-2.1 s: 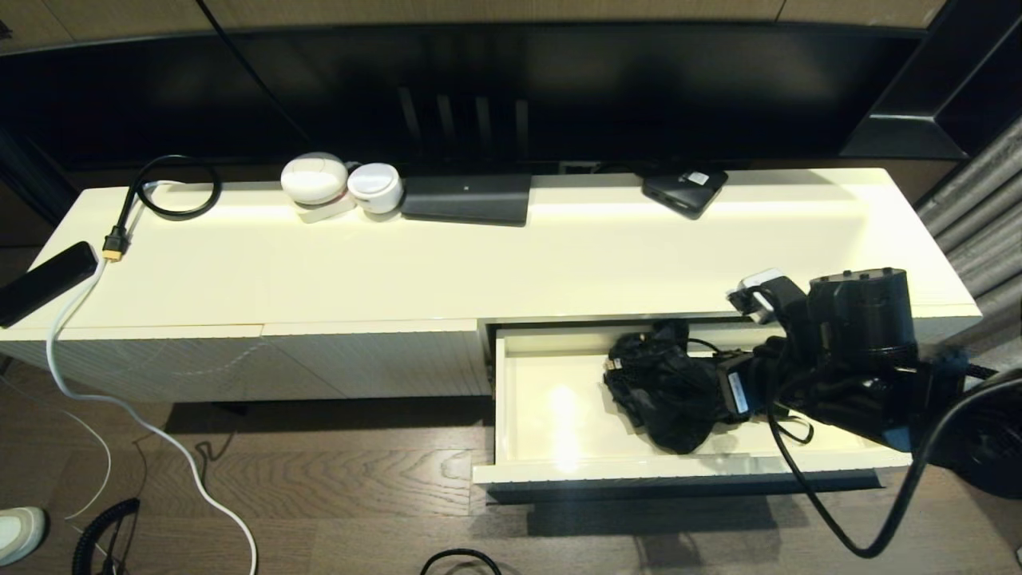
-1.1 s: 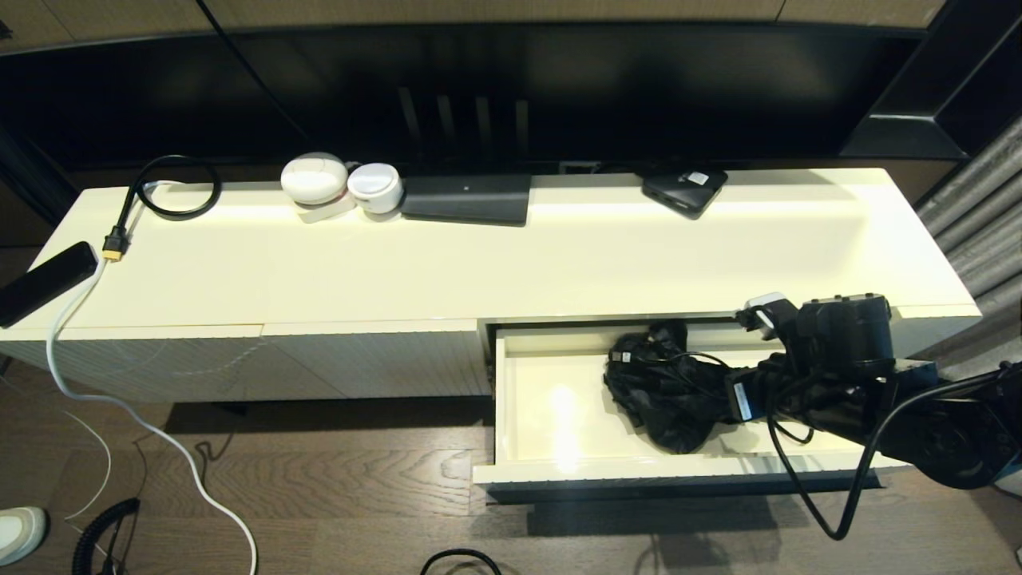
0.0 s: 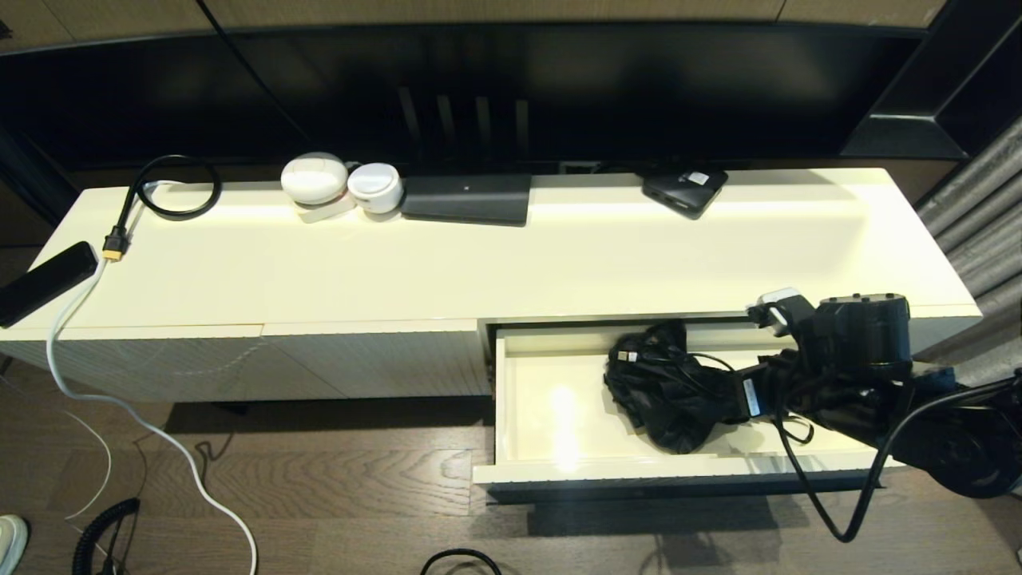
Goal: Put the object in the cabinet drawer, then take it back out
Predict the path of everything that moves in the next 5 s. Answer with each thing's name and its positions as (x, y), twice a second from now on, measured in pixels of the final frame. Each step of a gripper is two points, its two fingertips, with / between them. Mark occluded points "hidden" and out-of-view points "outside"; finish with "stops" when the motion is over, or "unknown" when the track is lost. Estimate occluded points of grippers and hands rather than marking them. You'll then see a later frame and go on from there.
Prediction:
black USB cable: (683, 371) (683, 371) (683, 371) (683, 371) (683, 371) (683, 371) (683, 370) (681, 363) (677, 349) (672, 332) hidden
cream cabinet drawer: (696, 407) (696, 407) (696, 407) (696, 407) (696, 407) (696, 407) (696, 407) (695, 401) (691, 388) (687, 371) (683, 356)
black folded umbrella: (683, 391) (683, 391) (683, 391) (683, 391) (683, 391) (683, 391) (683, 391) (682, 383) (678, 368) (674, 350) (671, 334)
robot's right gripper: (716, 374)/(760, 362) (743, 384)/(782, 368) (768, 429)/(769, 428) (773, 502)/(773, 500) (767, 532)/(767, 530) (737, 513)/(737, 511) (730, 488)/(731, 486) (729, 478)/(729, 476) (716, 455)/(716, 453) (704, 432)/(704, 431) (691, 404)/(692, 403)

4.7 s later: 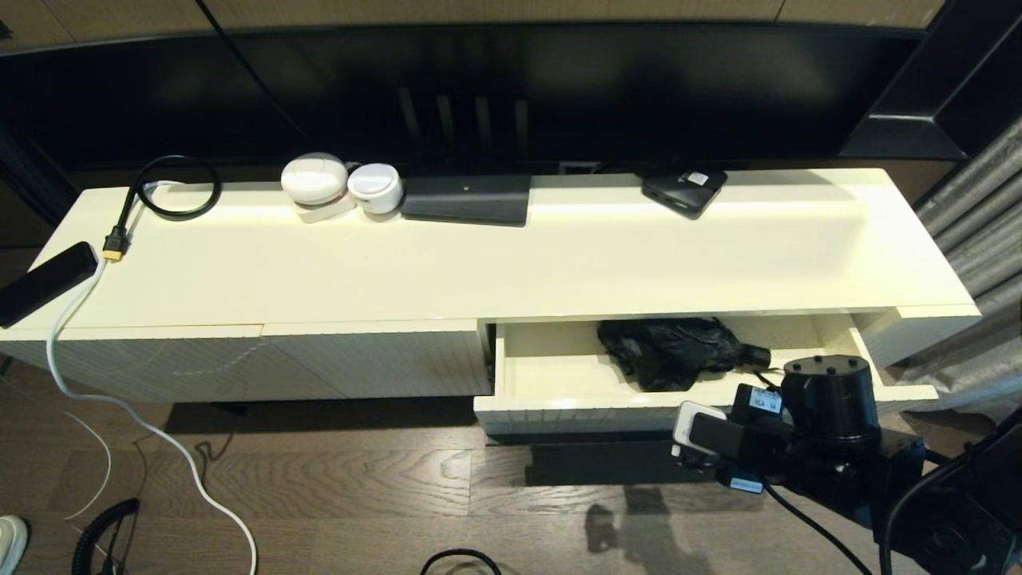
cream cabinet drawer: (685, 364) (681, 349) (679, 339) (675, 328) (672, 319) stops
black folded umbrella: (672, 342) (669, 327) (667, 315) (666, 303) hidden hidden hidden hidden hidden hidden hidden
robot's right gripper: (698, 419)/(698, 417) (686, 394)/(687, 392) (682, 376)/(682, 374) (678, 355)/(678, 354) (673, 343)/(674, 342) (672, 333)/(672, 332) (721, 383)/(721, 382) (822, 475)/(822, 472) outside/(911, 573) (872, 562)/(873, 560) (764, 483)/(764, 481)

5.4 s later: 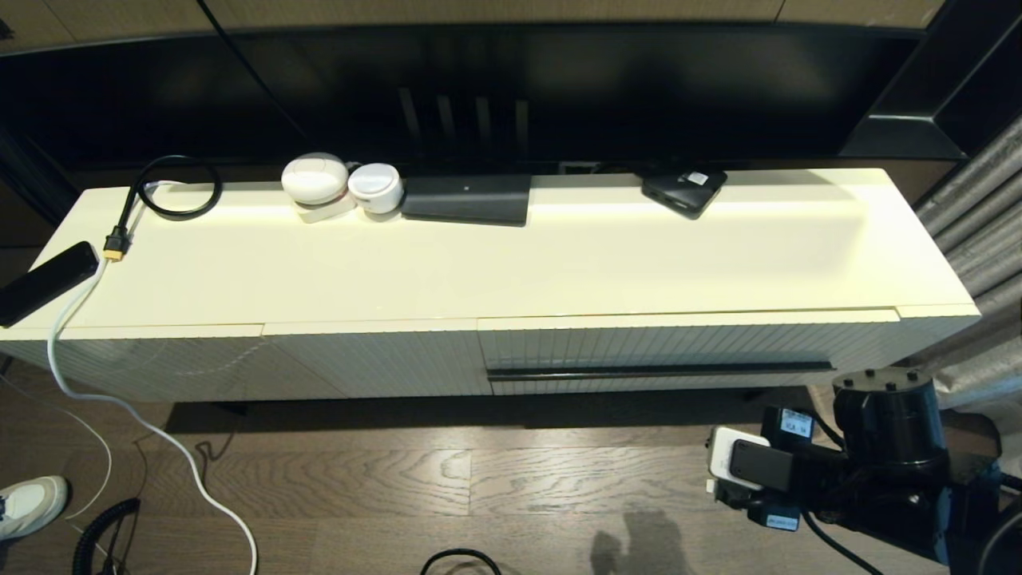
robot's right gripper: (712, 447)/(713, 445) (678, 453)/(678, 451) (688, 451)/(688, 449) (703, 458)/(703, 456) (708, 484)/(712, 441) (708, 519)/(711, 448) (726, 573)/(715, 485) (704, 546)/(694, 458) (687, 521)/(674, 439) (681, 491)/(670, 415) (682, 483)/(672, 409)

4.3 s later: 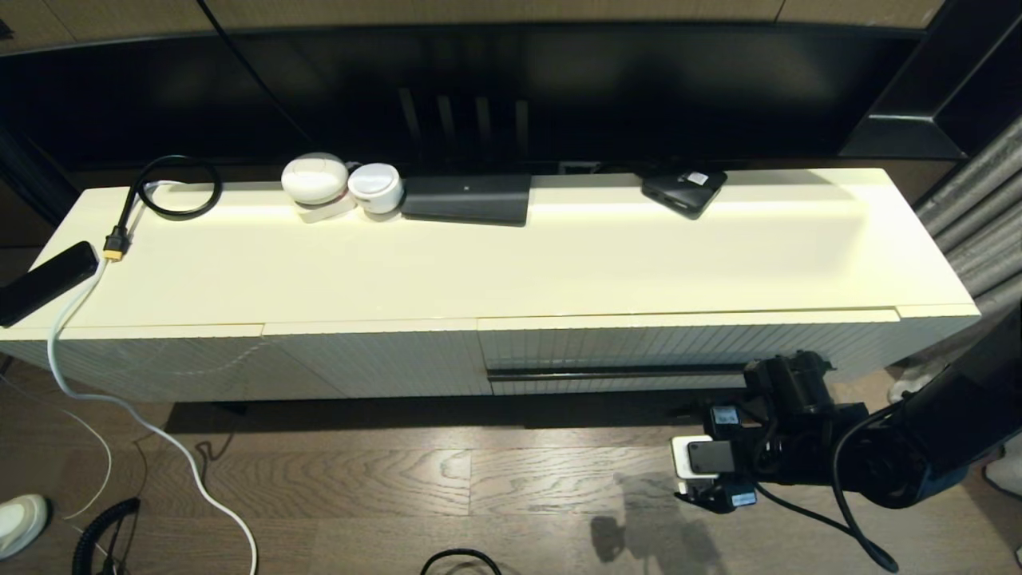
robot's right gripper: (680, 496)/(670, 419) (682, 486)/(671, 412) (680, 471)/(672, 400) (680, 459)/(674, 390) (680, 449)/(675, 382) (680, 440)/(677, 375) (679, 437)/(676, 374) (678, 419)/(677, 377) (680, 393)/(680, 391) (693, 389)/(693, 387) (710, 417)/(708, 393)

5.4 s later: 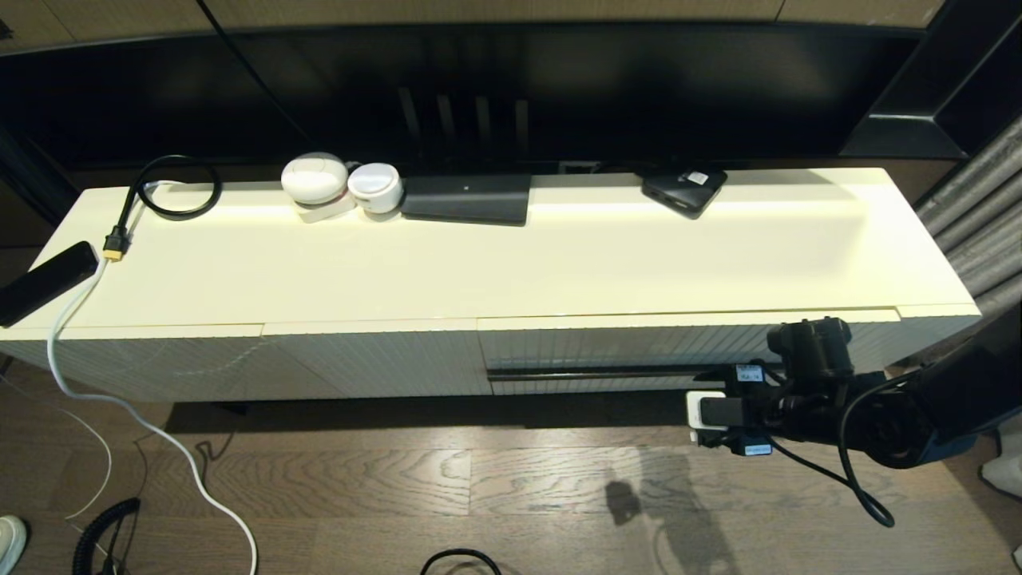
cream cabinet drawer: (671, 316) (671, 316) (671, 316) (671, 316) (671, 316) (671, 316) (672, 319) (675, 331) (680, 345) stops
robot's right gripper: (701, 431)/(698, 382) (686, 429)/(683, 370) (681, 424)/(679, 363) (681, 423)/(680, 363) (681, 426)/(680, 366) (680, 432)/(679, 371) (685, 450)/(682, 387) (694, 471)/(689, 404) (710, 499)/(701, 427) (729, 501)/(721, 422) (793, 480)/(790, 435)

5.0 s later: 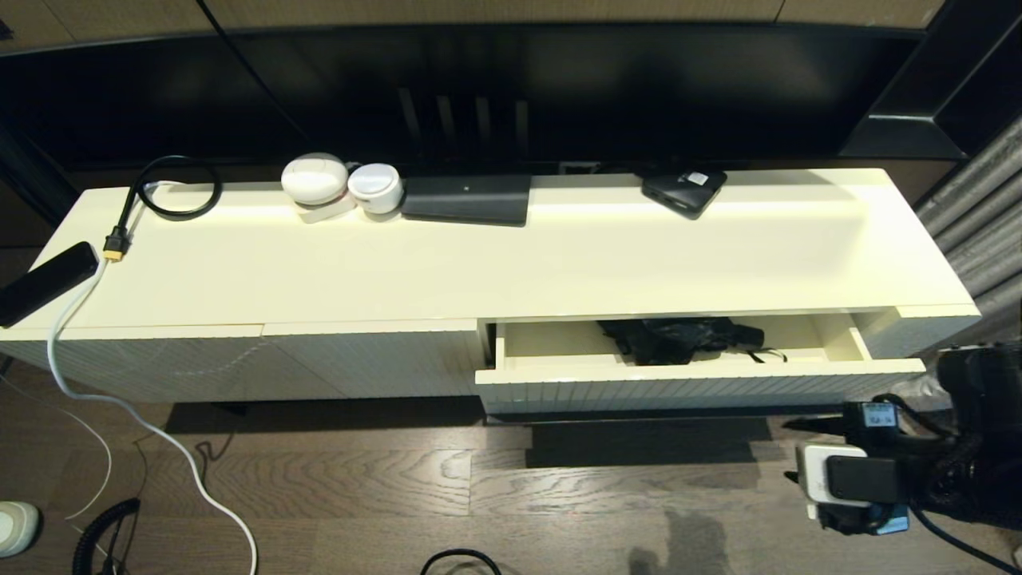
cream cabinet drawer: (680, 347) (680, 347) (680, 347) (680, 347) (680, 347) (680, 347) (680, 347) (680, 347) (682, 350) (685, 362) (689, 377)
black folded umbrella: (669, 324) (669, 324) (669, 324) (669, 324) (669, 324) (669, 324) (669, 324) (669, 324) (669, 327) (672, 341) (676, 358)
robot's right gripper: (793, 480)/(790, 435) (839, 441)/(839, 438) (781, 381)/(781, 379) (756, 356)/(756, 354) (753, 349)/(753, 347) (745, 339)/(745, 338) (727, 338)/(727, 337) (719, 351)/(719, 349) (729, 365)/(729, 363) (742, 393)/(742, 392) (750, 421)/(750, 419)

